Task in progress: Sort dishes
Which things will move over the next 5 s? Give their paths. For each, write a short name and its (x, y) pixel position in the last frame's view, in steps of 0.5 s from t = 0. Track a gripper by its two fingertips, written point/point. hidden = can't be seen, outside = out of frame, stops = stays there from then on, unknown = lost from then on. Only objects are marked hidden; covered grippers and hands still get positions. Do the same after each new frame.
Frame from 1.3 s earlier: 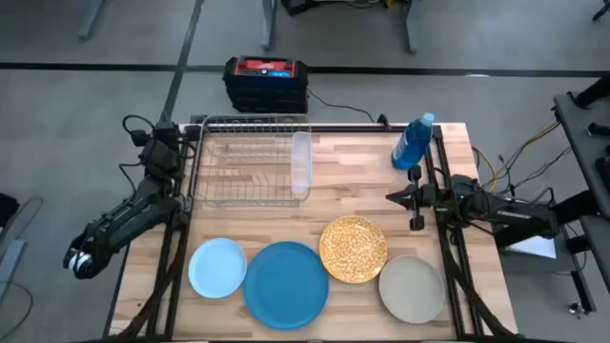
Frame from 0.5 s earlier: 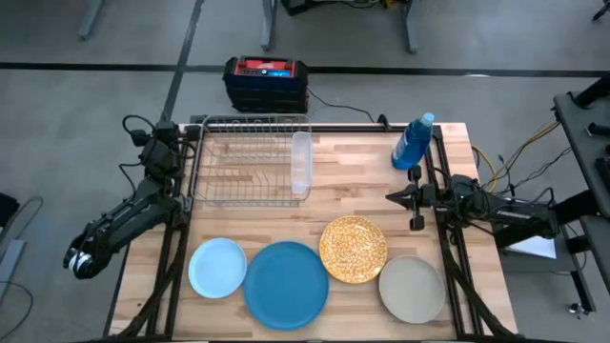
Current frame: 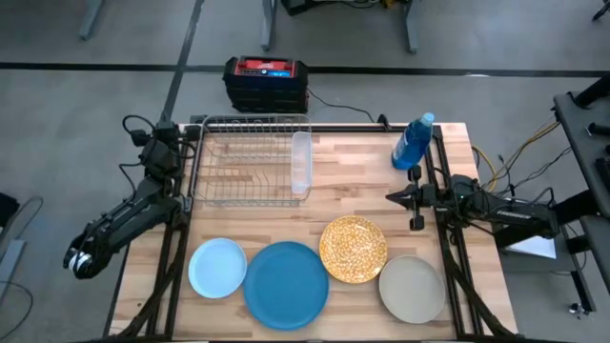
robot's left gripper: (165, 111)/(165, 111) (165, 111)/(165, 111) (165, 111)/(165, 111) (165, 111)/(165, 111) (165, 111)/(165, 111) (165, 111)/(165, 111) (169, 99)/(169, 99) (197, 97)/(197, 97) (220, 141)/(220, 141) (260, 178)/(260, 178) (285, 199)/(285, 199)
robot's right gripper: (385, 197)/(385, 197) (385, 197)/(385, 197) (385, 197)/(385, 197) (385, 197)/(385, 197) (385, 197)/(385, 197) (385, 197)/(385, 197) (385, 197)/(385, 197) (385, 197)/(385, 197) (390, 188)/(390, 188) (388, 180)/(388, 180) (375, 185)/(375, 185)

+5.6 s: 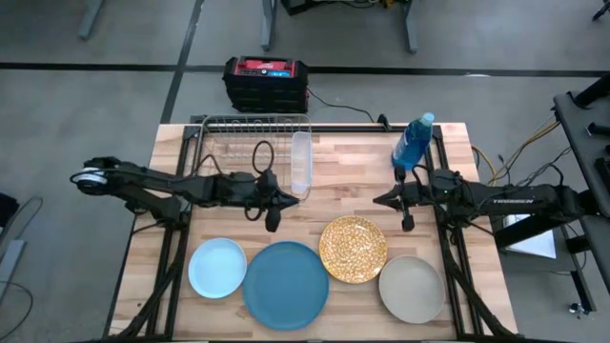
robot's left gripper: (300, 201)/(300, 201) (302, 206)/(302, 206) (289, 248)/(289, 248) (268, 268)/(268, 268) (266, 261)/(266, 261) (265, 262)/(265, 262) (261, 259)/(261, 259) (261, 255)/(262, 258) stops

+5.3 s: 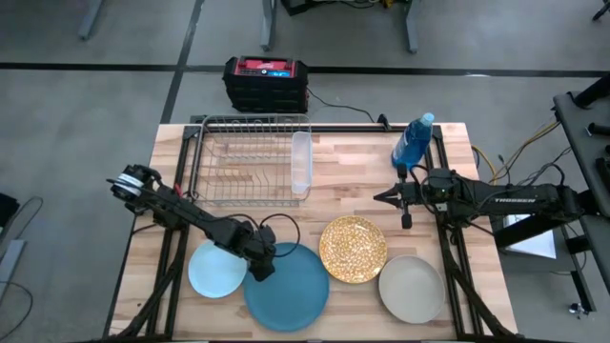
large blue plate: (286, 287) (286, 293) (281, 293) (284, 280) (288, 268) (291, 260) (295, 253) (295, 253) (296, 247) (298, 240) (299, 237)
robot's left gripper: (263, 253)/(266, 259) (267, 257)/(267, 257) (266, 252)/(266, 252) (269, 239)/(269, 239) (274, 228)/(274, 228) (272, 225)/(272, 225) (278, 222)/(278, 222) (277, 222)/(277, 222) (281, 218)/(281, 218) (286, 222)/(287, 224) (280, 223)/(286, 237)
robot's right gripper: (373, 198)/(373, 198) (373, 198)/(373, 198) (373, 198)/(373, 198) (374, 205)/(374, 205) (360, 212)/(359, 210) (344, 228)/(341, 217) (332, 232)/(331, 221) (338, 230)/(336, 219) (327, 238)/(326, 227) (320, 232)/(320, 231) (324, 228)/(324, 228)

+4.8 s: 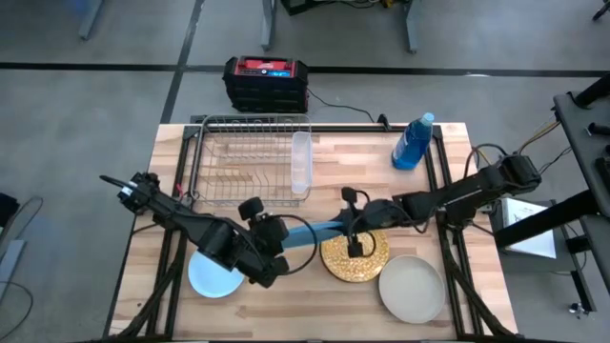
large blue plate: (298, 236) (300, 237) (301, 231) (301, 224) (302, 216) (296, 207) (291, 198) (291, 173) (238, 119) (225, 127) (213, 134)
robot's left gripper: (281, 222)/(285, 233) (283, 229)/(287, 239) (285, 229)/(285, 229) (284, 221)/(284, 221) (287, 221)/(287, 221) (284, 213)/(284, 213) (283, 212)/(283, 212) (263, 175)/(263, 176) (220, 135)/(220, 135) (203, 141)/(203, 141) (195, 144)/(195, 144)
robot's right gripper: (323, 228)/(323, 228) (323, 230)/(323, 229) (324, 234)/(324, 225) (350, 227)/(350, 210) (372, 219)/(372, 204) stops

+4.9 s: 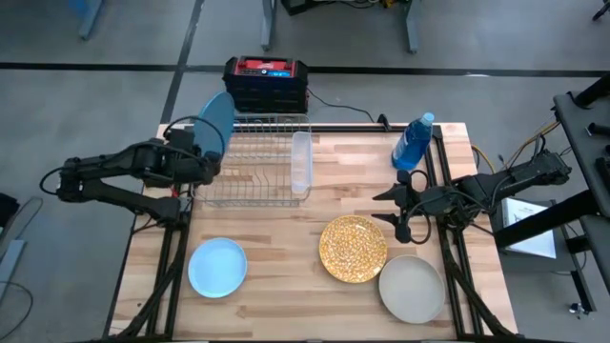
large blue plate: (213, 133) (210, 136) (208, 142) (210, 149) (208, 155) (206, 158) (206, 157) stops
robot's left gripper: (197, 145)/(197, 145) (193, 147)/(193, 147) (193, 151)/(193, 151) (195, 157)/(196, 157) (196, 160)/(197, 160) (193, 162)/(202, 164) (193, 158)/(205, 161) (192, 154)/(204, 157) (183, 151)/(196, 153) (185, 144)/(198, 147) (206, 165)/(216, 170)

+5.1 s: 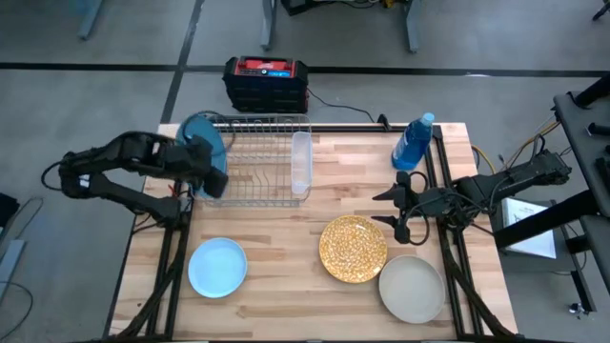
robot's left gripper: (213, 171)/(222, 177) (235, 195)/(242, 203) (258, 197)/(264, 207) (264, 202)/(269, 212) (264, 206)/(269, 217) (264, 212)/(269, 222) (264, 213)/(269, 223) (268, 216)/(273, 226) (285, 236)/(288, 247) (308, 254)/(308, 258) (319, 262)/(319, 262)
robot's right gripper: (371, 217)/(372, 200) (371, 217)/(372, 200) (370, 221)/(375, 209) (369, 224)/(376, 213) (367, 224)/(374, 213) (363, 229)/(369, 219) (358, 228)/(361, 221) (358, 220)/(358, 220) (361, 216)/(361, 216) (374, 220)/(374, 219) (366, 227)/(369, 220)

